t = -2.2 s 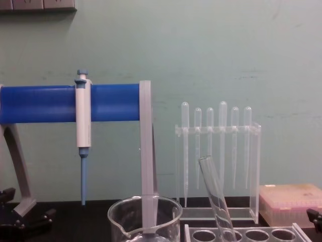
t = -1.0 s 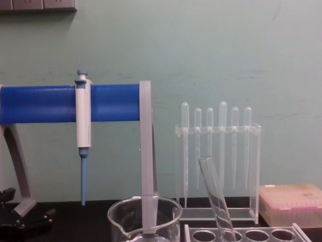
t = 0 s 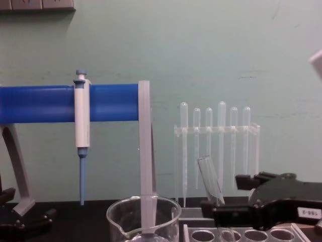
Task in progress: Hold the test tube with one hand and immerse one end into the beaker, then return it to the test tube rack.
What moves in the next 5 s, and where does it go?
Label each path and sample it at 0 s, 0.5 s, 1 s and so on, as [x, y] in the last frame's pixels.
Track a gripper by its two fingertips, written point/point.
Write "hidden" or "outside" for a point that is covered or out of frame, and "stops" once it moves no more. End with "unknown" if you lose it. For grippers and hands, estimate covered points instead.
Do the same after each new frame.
glass test tube: [223, 219] [223, 219] [224, 217] [226, 196] [229, 163] [230, 151] stops
robot's right gripper: [207, 209]/[240, 182] [200, 216]/[225, 190] [203, 196]/[216, 185] [204, 170]/[212, 164] [214, 117]/[223, 114] stops

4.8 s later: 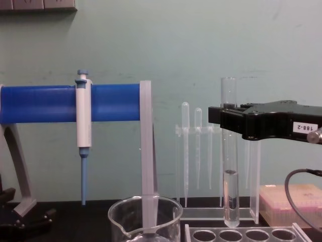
glass test tube: [230, 152] [230, 152] [230, 152] [223, 153] [187, 158] [152, 163] [145, 180] [147, 200] [147, 204] stops
robot's right gripper: [214, 116]/[223, 113] [214, 116]/[223, 113] [214, 116]/[223, 113] [213, 108]/[222, 105] [156, 78]/[166, 76] [129, 119]/[139, 116] [131, 160]/[141, 156] [132, 168]/[142, 164] stops

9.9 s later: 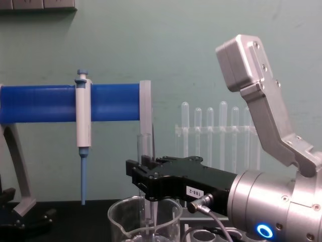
glass test tube: [147, 203] [147, 203] [147, 203] [147, 203] [147, 203] [147, 203] [147, 203] [147, 202] [147, 200] [147, 199] [173, 131]
robot's right gripper: [131, 167]/[142, 163] [131, 167]/[142, 163] [131, 167]/[142, 163] [131, 167]/[142, 163] [131, 167]/[142, 163] [131, 167]/[142, 163] [131, 167]/[142, 163] [131, 167]/[142, 163] [131, 167]/[142, 163] [132, 162]/[142, 158] [137, 92]/[148, 90]

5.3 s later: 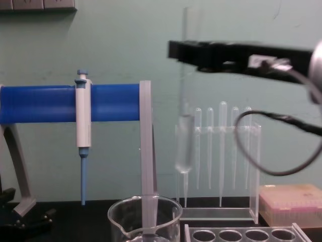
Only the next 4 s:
glass test tube: [188, 91] [235, 137] [242, 170] [236, 186] [234, 206] [229, 215] [226, 217] stops
robot's right gripper: [175, 52]/[185, 50] [229, 104]/[239, 102] [229, 131]/[239, 129] [221, 151]/[230, 148] [219, 175]/[229, 171] [214, 189]/[227, 182] [240, 212]/[275, 196] outside [314, 219]/outside

